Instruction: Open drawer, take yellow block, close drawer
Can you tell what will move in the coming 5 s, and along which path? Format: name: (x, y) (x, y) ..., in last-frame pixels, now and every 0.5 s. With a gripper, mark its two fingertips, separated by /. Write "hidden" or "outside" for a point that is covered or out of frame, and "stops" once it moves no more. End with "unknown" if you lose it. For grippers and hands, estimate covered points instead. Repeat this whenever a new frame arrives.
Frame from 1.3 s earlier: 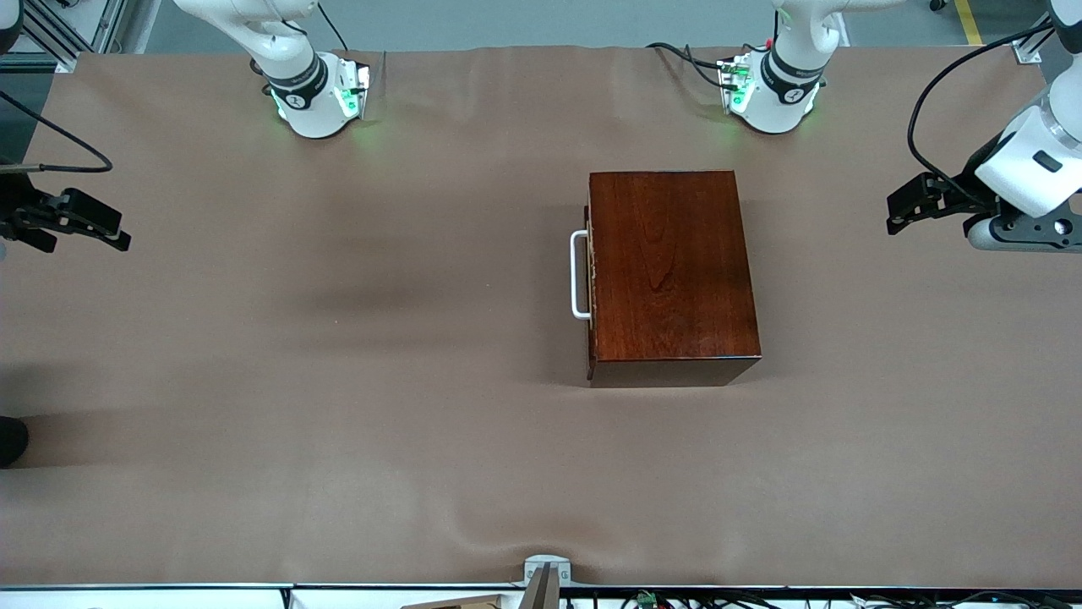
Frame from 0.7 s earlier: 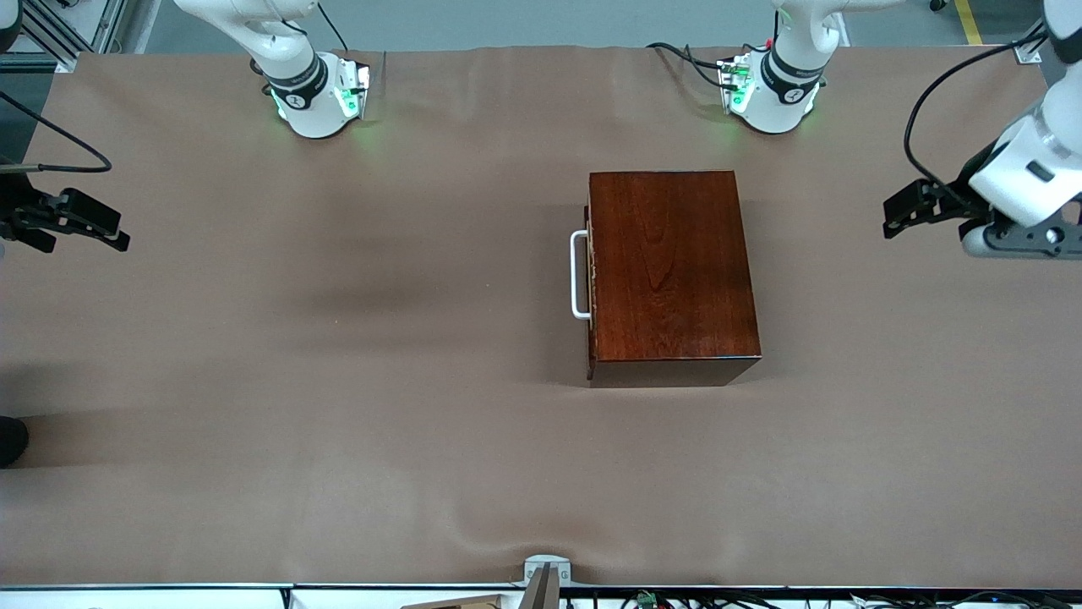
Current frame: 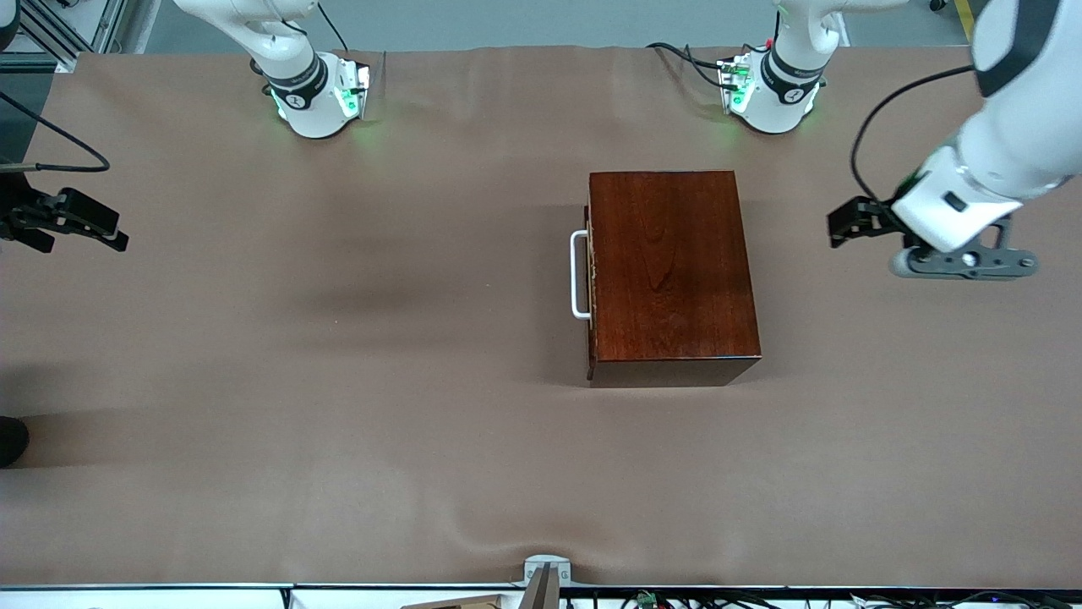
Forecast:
robot's left gripper: (834, 242)/(901, 244) (759, 231)/(825, 227) (653, 217)/(717, 206) (568, 218)/(628, 207) (506, 224)/(562, 214) (486, 237)/(540, 226) (491, 248)/(543, 236) (497, 255)/(547, 243) (503, 261)/(552, 249) (514, 265)/(562, 255) (526, 274)/(573, 264)

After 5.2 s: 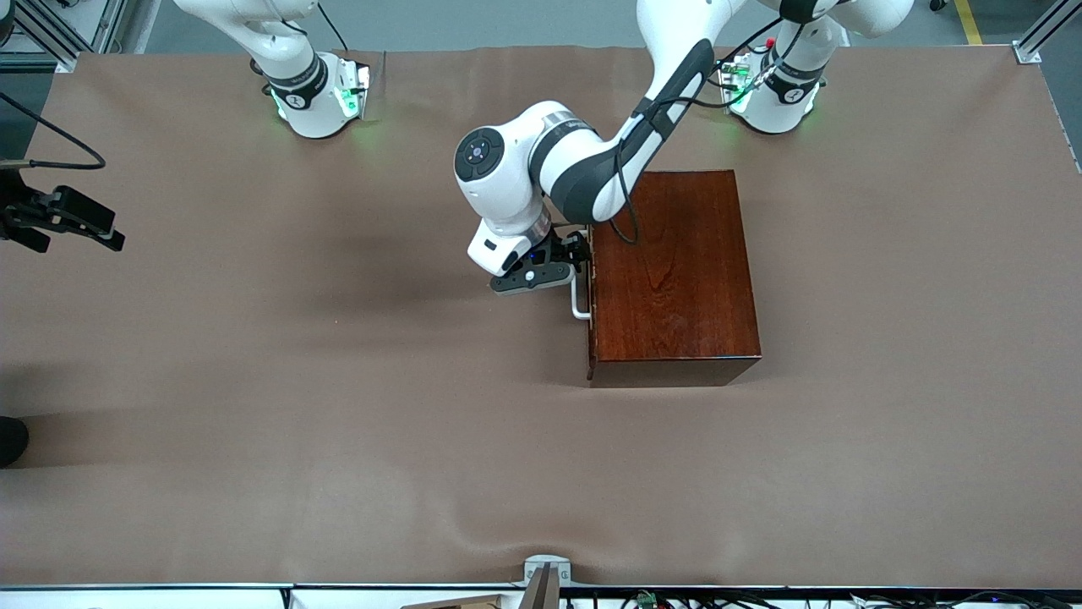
wooden drawer with white handle: (659, 281) (659, 281) (659, 281) (659, 281) (658, 281) (653, 281) (645, 281) (638, 281) stops
robot's left gripper: (529, 277)/(576, 268) (532, 279)/(578, 270) (533, 280)/(578, 271) (529, 282)/(575, 273) (528, 284)/(573, 275) (519, 288)/(565, 280) (509, 290)/(556, 283) (500, 289)/(547, 282) stops

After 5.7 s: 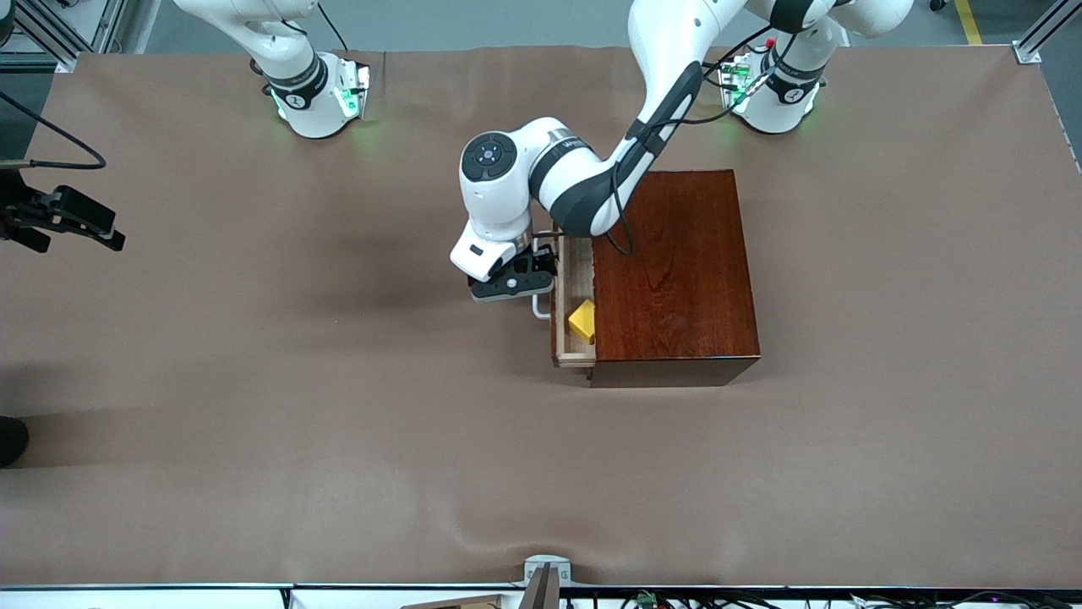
wooden drawer with white handle: (624, 281) (617, 281) (605, 281) (595, 281) (588, 281) stops
yellow block: (588, 321) (580, 321) (570, 320) (559, 320) (552, 318) stops
robot's left gripper: (489, 289)/(536, 281) (484, 288)/(531, 281) (471, 287)/(518, 281) (461, 286)/(508, 280) (454, 284)/(502, 278) (446, 272)/(494, 267) (443, 264)/(493, 258) (451, 268)/(504, 261) (518, 298)/(574, 283) (593, 314)/(649, 296) (652, 318)/(709, 300)
robot's right gripper: (49, 245)/(119, 244) (49, 245)/(119, 244) (49, 245)/(119, 244) (49, 245)/(119, 244) (49, 245)/(118, 244) (49, 245)/(118, 244) (49, 245)/(118, 244) (49, 245)/(118, 244) (50, 245)/(120, 244) (86, 249)/(154, 244) (172, 255)/(235, 257)

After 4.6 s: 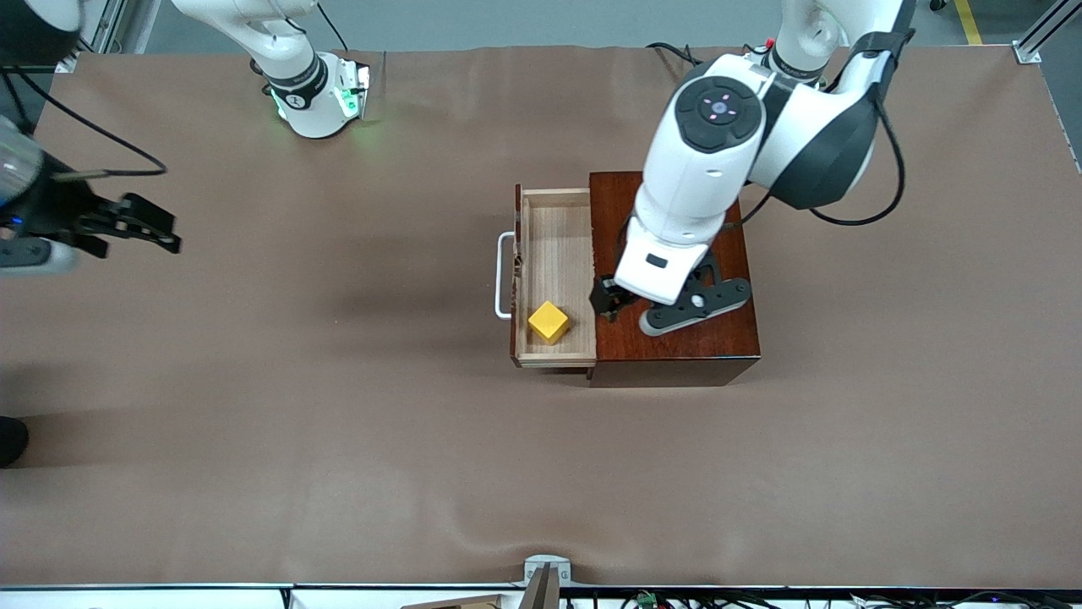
yellow block: (548, 321) (548, 321) (548, 321) (548, 321) (548, 321) (548, 321) (545, 323) (543, 323) (538, 322) (526, 299) (459, 296)
robot's left gripper: (609, 317)/(666, 298) (676, 319)/(733, 300) (763, 311)/(821, 298) (852, 301)/(913, 297) (895, 297)/(958, 299) (894, 295)/(956, 298) (893, 295)/(955, 297) (896, 290)/(958, 292) (925, 247)/(993, 249) (921, 249)/(990, 251) (867, 256)/(931, 242)
robot's right gripper: (108, 251)/(175, 247) (199, 251)/(261, 258) (351, 241)/(400, 267) (492, 236)/(529, 273) (539, 266)/(568, 306) (538, 283)/(564, 324) (537, 295)/(563, 335) (540, 300)/(563, 335) (542, 308)/(557, 331) (541, 280)/(558, 304) (463, 272)/(490, 292)

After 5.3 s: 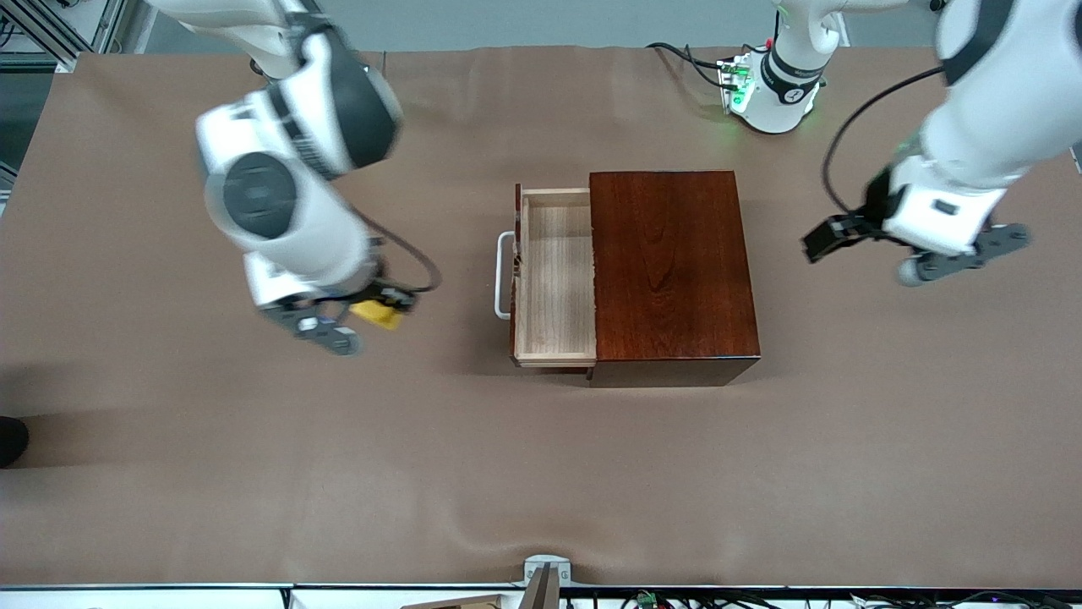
yellow block: (379, 311) (245, 318) (186, 337) (186, 345) (189, 343) stops
robot's left gripper: (810, 258)/(869, 237) (689, 242)/(742, 213) (614, 239)/(658, 202) (561, 247)/(597, 207) (508, 252)/(536, 211) (484, 272)/(502, 230) (485, 282)/(494, 240) (492, 280)/(496, 237) (503, 281)/(506, 237) (505, 285)/(508, 241) (505, 290)/(508, 247)
robot's right gripper: (369, 290)/(400, 305) (232, 305)/(263, 311) (165, 326)/(192, 328) (176, 336)/(201, 338) (182, 336)/(206, 337) (160, 333)/(201, 336) (116, 335)/(165, 336) (88, 271)/(146, 272) (71, 232)/(136, 234) (48, 228)/(117, 231) (50, 229)/(119, 232)

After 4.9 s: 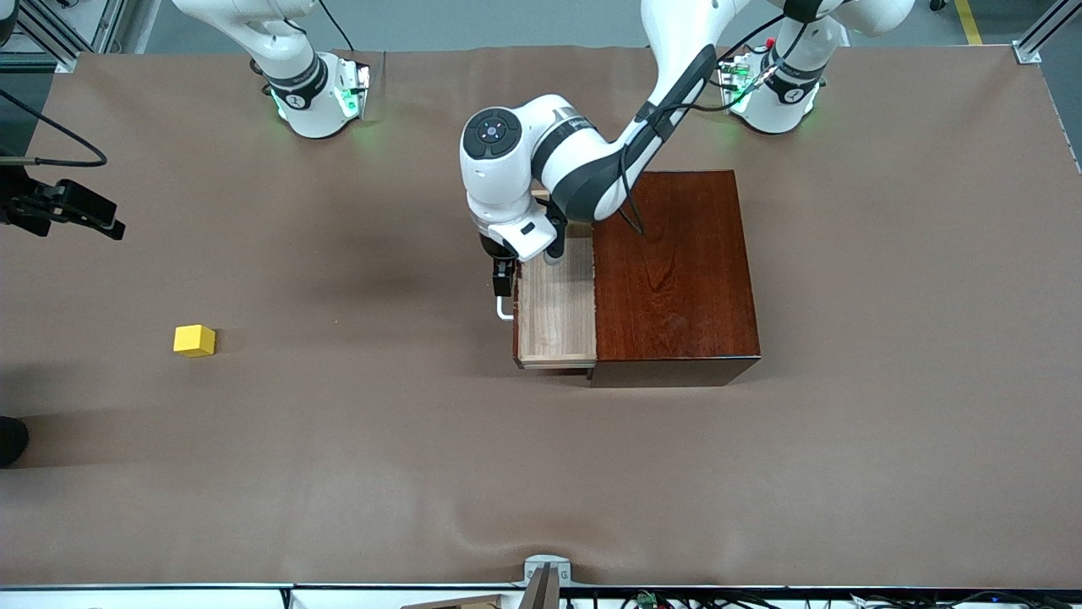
wooden drawer with white handle: (587, 281) (587, 281) (590, 281) (608, 281) (628, 281) (643, 281) (656, 281) stops
robot's left gripper: (505, 290)/(508, 246) (505, 291)/(508, 247) (508, 292)/(510, 248) (528, 293)/(528, 248) (550, 292)/(551, 247) (566, 291)/(568, 247) (581, 292)/(582, 247) (584, 292)/(586, 247) (569, 290)/(572, 245) (597, 309)/(599, 260) (712, 365)/(708, 307)

